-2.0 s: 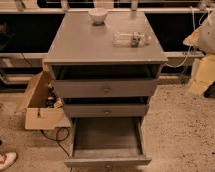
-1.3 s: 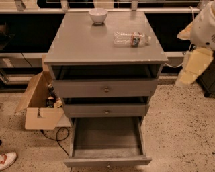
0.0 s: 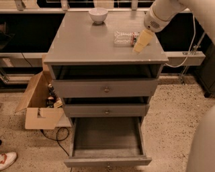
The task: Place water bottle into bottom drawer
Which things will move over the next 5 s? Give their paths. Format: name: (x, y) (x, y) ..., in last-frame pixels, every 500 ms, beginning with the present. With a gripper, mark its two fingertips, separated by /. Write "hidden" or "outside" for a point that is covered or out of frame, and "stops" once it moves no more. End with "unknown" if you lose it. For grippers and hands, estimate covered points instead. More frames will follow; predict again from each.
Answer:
clear plastic water bottle: (131, 39) (131, 39) (131, 39) (131, 41) (129, 43) (128, 42) (129, 41) (143, 23) (150, 30) (152, 43) (151, 45)
robot gripper with yellow fingers: (135, 53)/(135, 30) (128, 51)/(129, 29) (122, 50)/(124, 31) (118, 49)/(121, 34) (116, 48)/(119, 37) (117, 47)/(119, 38) (119, 44)/(121, 37) (132, 27)/(134, 17) (138, 33)/(141, 23) (140, 46)/(143, 36) (138, 48)/(142, 37)

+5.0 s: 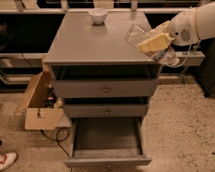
clear plastic water bottle: (151, 45) (145, 68) (130, 93) (126, 103) (124, 107) (108, 123) (96, 134) (92, 135) (91, 135) (93, 134) (94, 134)
robot gripper with yellow fingers: (138, 48)/(142, 37) (132, 70)/(136, 59) (117, 94)/(122, 85) (113, 105)/(118, 96) (111, 109)/(115, 100) (98, 124)/(101, 117) (87, 134)/(90, 128) (83, 135)/(86, 129) (83, 134)/(87, 129) (85, 133)/(89, 128) (87, 132)/(90, 128)

